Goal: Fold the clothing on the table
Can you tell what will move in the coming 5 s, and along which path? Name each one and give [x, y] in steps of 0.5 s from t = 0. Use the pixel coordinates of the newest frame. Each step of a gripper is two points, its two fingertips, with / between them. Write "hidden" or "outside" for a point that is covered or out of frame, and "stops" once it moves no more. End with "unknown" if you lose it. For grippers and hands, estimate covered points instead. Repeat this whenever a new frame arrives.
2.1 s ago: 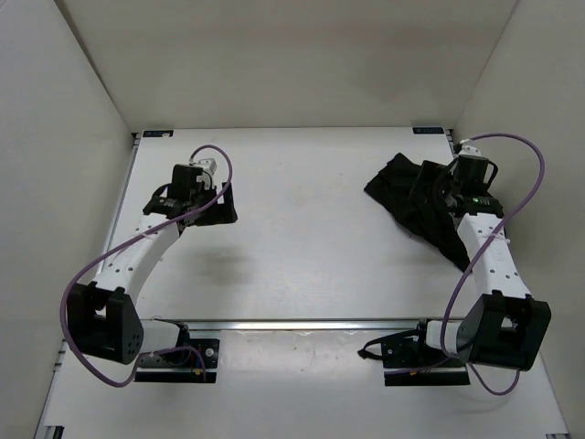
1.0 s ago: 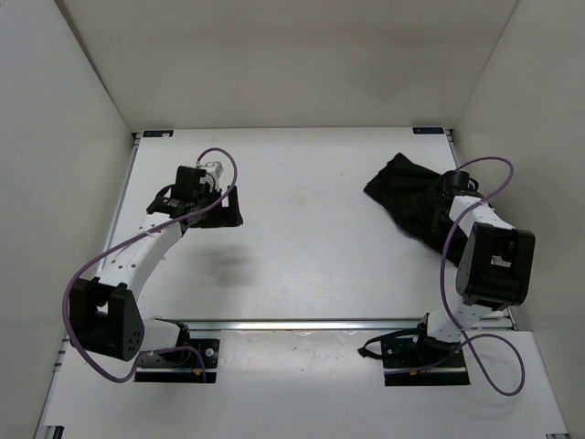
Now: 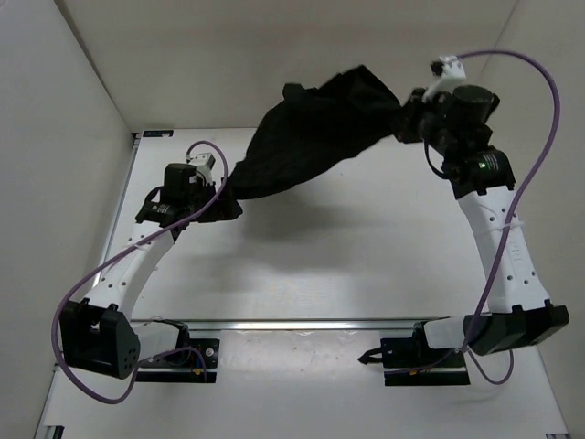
black pleated skirt: [313, 132] [306, 175] [300, 216] [298, 226] [300, 224] [304, 218] [308, 211] [309, 207] [303, 207] [295, 207] [286, 208]
robot's left gripper: [213, 211]/[242, 210] [214, 223]/[243, 222] [222, 255]/[251, 251] [230, 280]/[252, 271] [246, 277]/[246, 277] [255, 228]/[255, 228] [268, 165]/[268, 165] [264, 172]/[265, 172] [245, 171]/[245, 170] [244, 183]/[244, 183] [245, 184]/[245, 183]
robot's right gripper: [385, 118]/[385, 118] [373, 229]/[394, 236] [338, 217]/[363, 218] [323, 237]/[340, 236] [319, 227]/[335, 226] [330, 249]/[352, 248] [310, 250]/[333, 244] [282, 225]/[305, 216] [304, 221]/[304, 221] [311, 245]/[335, 233] [323, 253]/[338, 246]

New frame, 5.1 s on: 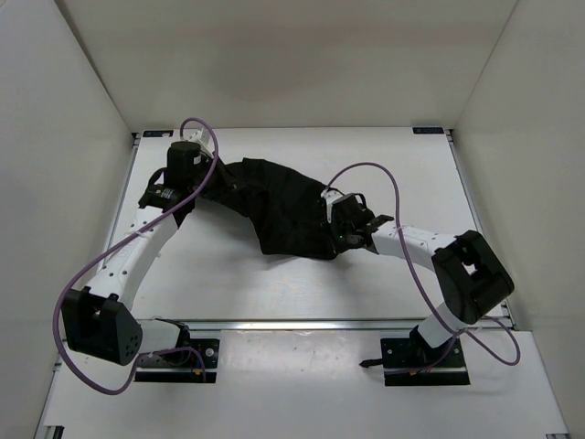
black pleated skirt: [284, 208] [296, 199] [322, 196] [304, 222] [305, 226] [306, 224] [298, 219] [284, 212] stops
robot's left gripper: [245, 184]/[245, 184] [241, 186]/[241, 186] [240, 223]/[240, 223] [242, 254]/[242, 254] [254, 249]/[254, 249] [257, 238]/[257, 238] [257, 242]/[257, 242] [255, 260]/[255, 260] stops
robot's right gripper: [329, 247]/[333, 245] [356, 213]/[356, 213] [399, 191]/[399, 191] [362, 227]/[383, 227] [326, 282]/[343, 278] [318, 275]/[336, 270] [312, 249]/[312, 249] [284, 215]/[295, 212] [310, 205]/[328, 201] [325, 254]/[341, 252] [318, 255]/[332, 250]

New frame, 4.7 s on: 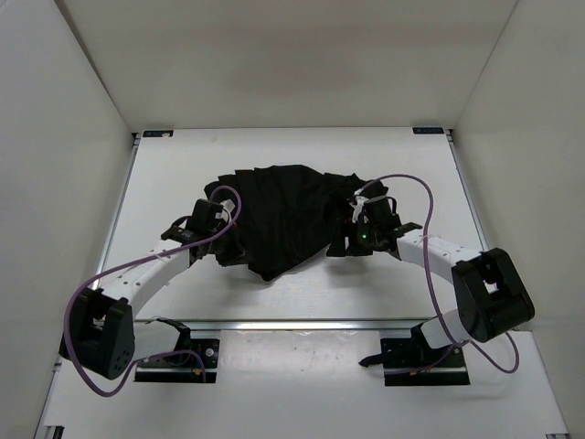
black pleated skirt: [284, 212] [284, 212] [284, 212] [284, 211] [284, 210] [292, 209] [305, 221] [303, 229] [306, 213] [319, 152] [316, 155]
robot's left gripper: [254, 261]/[254, 261] [254, 261]/[254, 261] [255, 261]/[255, 261] [255, 261]/[255, 261] [252, 261]/[253, 261] [243, 251]/[243, 251] [245, 254]/[245, 254] [242, 269]/[242, 269] [241, 278]/[241, 278] [251, 178]/[251, 178] [247, 163]/[247, 163]
robot's right gripper: [329, 254]/[342, 253] [321, 251]/[337, 246] [314, 228]/[330, 222] [295, 217]/[309, 211] [313, 205]/[313, 205] [357, 217]/[357, 217] [375, 250]/[375, 250] [350, 259]/[372, 263] [350, 273]/[351, 273] [360, 158]/[360, 158] [385, 157]/[385, 157]

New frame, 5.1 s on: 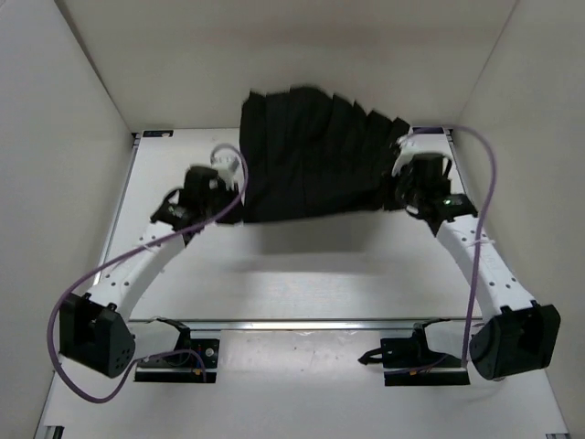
black pleated skirt: [315, 156] [306, 223] [305, 196] [307, 159] [306, 205] [314, 163] [321, 143] [314, 222] [310, 240] stops
robot's left gripper: [247, 214]/[247, 214] [239, 246]/[239, 246] [241, 204]/[242, 204] [232, 119]/[233, 119] [232, 235]/[232, 235] [254, 129]/[255, 129] [246, 191]/[247, 191] [241, 221]/[242, 221] [227, 228]/[247, 225] [241, 225]/[247, 225] [247, 250]/[247, 250]
robot's right gripper: [375, 197]/[375, 197] [367, 242]/[367, 242] [355, 202]/[355, 202] [367, 122]/[367, 122] [360, 240]/[360, 240] [382, 129]/[382, 129] [378, 197]/[378, 197] [371, 229]/[371, 229] [355, 231]/[372, 235] [359, 232]/[375, 233] [359, 249]/[360, 249]

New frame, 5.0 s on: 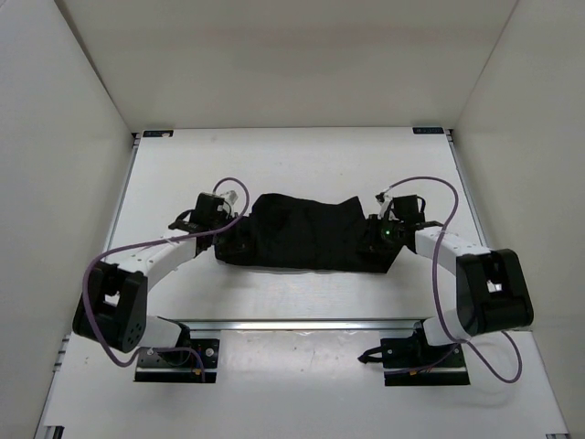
black pleated skirt: [309, 237] [309, 237] [310, 237] [309, 237] [309, 237] [309, 236] [307, 234] [306, 228] [305, 222] [308, 223] [301, 227]
robot's left gripper: [248, 248]/[248, 248] [233, 239]/[233, 239] [270, 248]/[270, 248] [248, 239]/[248, 239] [253, 224]/[253, 224] [244, 239]/[244, 239] [250, 246]/[250, 246] [289, 243]/[289, 243] [296, 241]/[296, 241] [268, 227]/[268, 227] [274, 254]/[274, 254]
robot's right gripper: [358, 248]/[360, 248] [368, 243]/[370, 243] [350, 241]/[350, 241] [359, 244]/[360, 244] [372, 241]/[393, 246] [374, 254]/[388, 258] [378, 249]/[378, 249] [350, 194]/[350, 194] [308, 222]/[308, 222] [311, 222]/[311, 222] [280, 234]/[280, 234]

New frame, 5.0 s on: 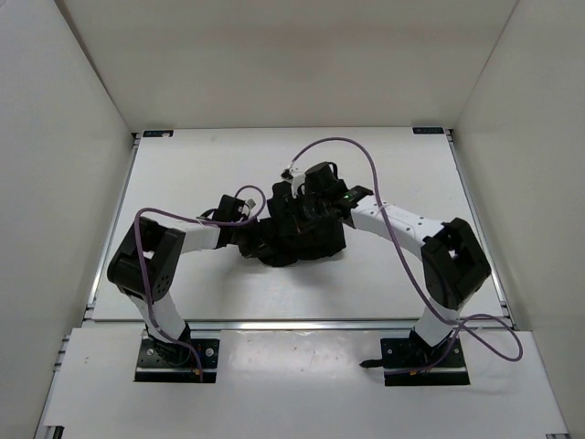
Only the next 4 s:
robot's left gripper: [274, 254]/[274, 254] [267, 251]/[267, 251] [266, 206]/[266, 206] [296, 244]/[296, 244] [278, 250]/[278, 250] [275, 213]/[275, 213] [275, 254]/[275, 254] [262, 240]/[263, 240] [221, 230]/[251, 229]
robot's right gripper: [280, 234]/[280, 234] [274, 233]/[288, 228] [315, 221]/[315, 221] [309, 230]/[309, 230] [319, 237]/[319, 237] [319, 208]/[319, 208] [327, 247]/[327, 247] [324, 228]/[330, 228] [350, 208]/[377, 209]

